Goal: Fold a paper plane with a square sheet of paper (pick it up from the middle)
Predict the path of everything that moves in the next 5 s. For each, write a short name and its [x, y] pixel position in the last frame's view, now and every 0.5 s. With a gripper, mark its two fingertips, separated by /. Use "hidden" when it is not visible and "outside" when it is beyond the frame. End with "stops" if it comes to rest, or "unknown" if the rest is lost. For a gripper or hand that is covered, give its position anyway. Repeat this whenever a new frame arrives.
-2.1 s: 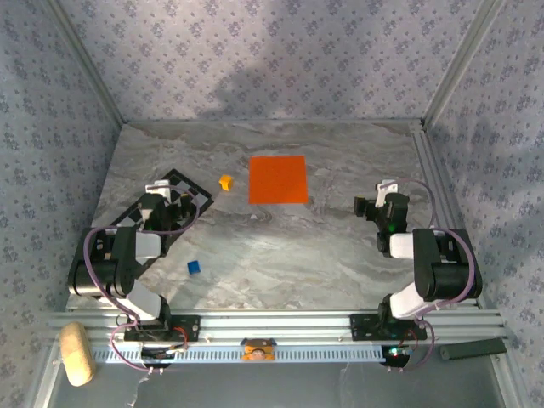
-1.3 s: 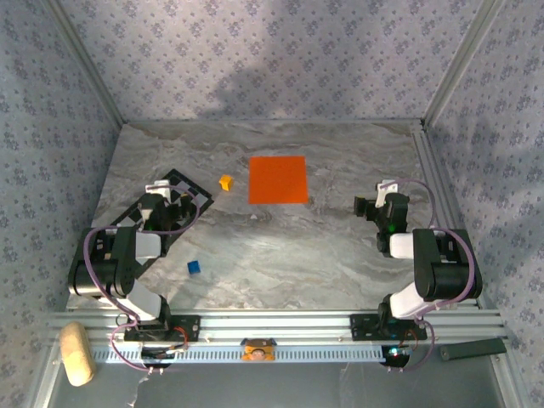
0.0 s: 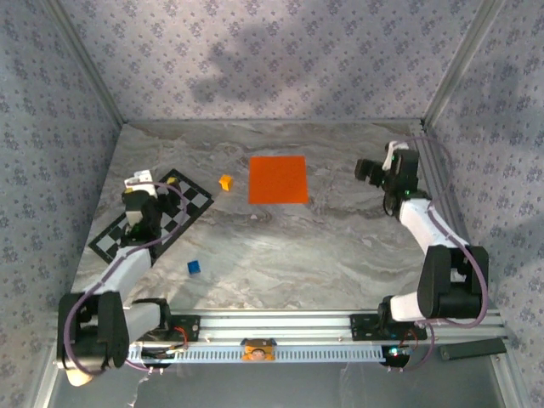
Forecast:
orange square paper: [278, 179] [278, 179] [278, 179] [278, 179] [276, 193] [274, 211] [272, 229] [270, 231] stops
robot's left gripper: [139, 188]/[170, 181] [157, 187]/[180, 172] [216, 195]/[239, 185] [216, 199]/[241, 190] [220, 201]/[245, 193] [220, 203]/[245, 195] [218, 205]/[243, 197] [214, 205]/[239, 198] [217, 207]/[240, 200] [246, 210]/[269, 207] [259, 220]/[282, 221]
robot's right gripper: [363, 165]/[391, 170] [325, 175]/[346, 187] [287, 169]/[309, 178] [281, 178]/[303, 187] [284, 202]/[307, 207] [275, 231]/[300, 238] [274, 227]/[299, 237] [270, 222]/[293, 235] [271, 214]/[294, 227] [311, 209]/[335, 225] [312, 212]/[335, 226]

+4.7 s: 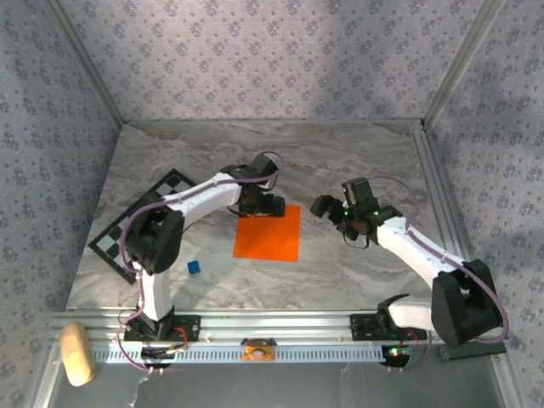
robot's left gripper: [255, 215]/[278, 214] [258, 221]/[281, 223] [259, 224]/[282, 228] [258, 226]/[281, 229] [257, 224]/[281, 226] [256, 228]/[281, 230] [256, 229]/[280, 231] [256, 229]/[280, 231] [256, 229]/[280, 231] [260, 229]/[278, 231] [268, 227]/[279, 228]
robot's right gripper: [315, 210]/[338, 226] [312, 214]/[334, 228] [311, 216]/[333, 230] [311, 217]/[334, 231] [311, 217]/[334, 231] [311, 217]/[333, 231] [310, 218]/[333, 232] [310, 218]/[333, 232] [313, 214]/[335, 229] [317, 212]/[339, 228] [327, 204]/[350, 221]

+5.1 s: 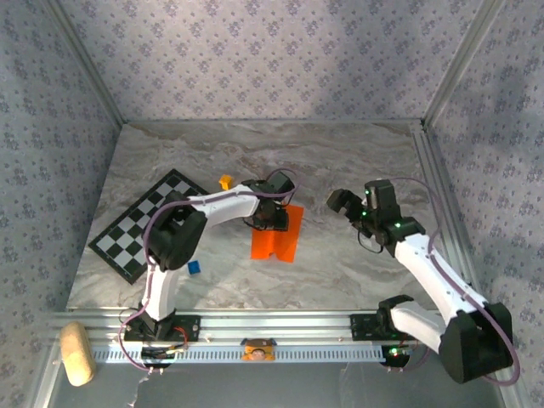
orange square paper: [276, 230] [297, 211] [296, 221] [292, 227] [291, 228] [288, 229] stops
robot's left gripper: [271, 228]/[282, 228] [289, 209]/[297, 206] [289, 221]/[296, 217] [280, 229]/[289, 225] [275, 228]/[288, 224] [268, 228]/[281, 226] stops
robot's right gripper: [332, 201]/[354, 218] [348, 195]/[368, 213] [331, 201]/[349, 218] [323, 202]/[342, 218] [314, 207]/[334, 220] [312, 212]/[333, 224] [310, 216]/[326, 226] stops

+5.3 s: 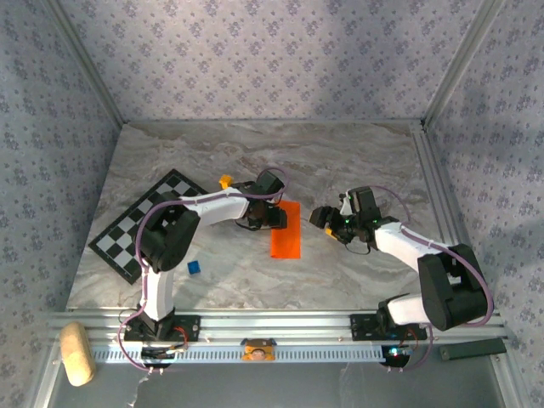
robot's right gripper: [311, 220]/[325, 230] [311, 220]/[326, 230] [311, 221]/[326, 231] [310, 228]/[313, 230] [303, 227]/[304, 228] [305, 227]/[306, 228] [306, 224]/[307, 225] [305, 225]/[306, 226] [302, 227]/[303, 228] [295, 228]/[295, 228] [316, 218]/[317, 218]

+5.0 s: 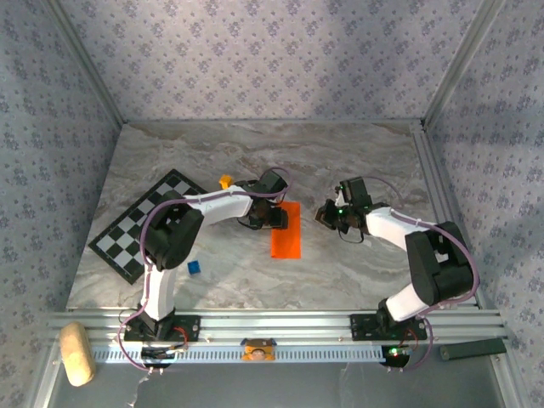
robot's left gripper: [267, 228]/[282, 227] [268, 227]/[282, 227] [267, 227]/[282, 227] [268, 227]/[282, 227] [267, 227]/[282, 228] [267, 228]/[282, 228] [267, 228]/[282, 228] [268, 227]/[283, 227] [274, 214]/[280, 213] [287, 223]/[287, 223] [279, 229]/[279, 229]
robot's right gripper: [316, 218]/[317, 218] [310, 222]/[311, 222] [305, 224]/[305, 224] [305, 224]/[305, 224] [304, 224]/[304, 224] [291, 224]/[292, 224] [291, 230]/[292, 230] [293, 231]/[293, 231] stops

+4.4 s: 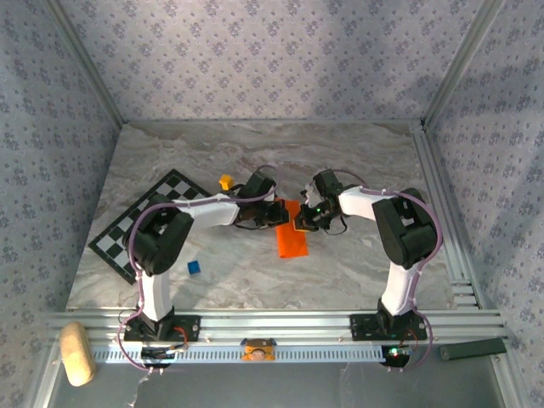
robot's left gripper: [288, 221]/[288, 221] [281, 228]/[281, 228] [279, 229]/[279, 229] [284, 226]/[284, 226] [279, 235]/[279, 235] [286, 236]/[286, 236] [281, 243]/[282, 242] [285, 241]/[286, 241] [280, 254]/[281, 253] stops

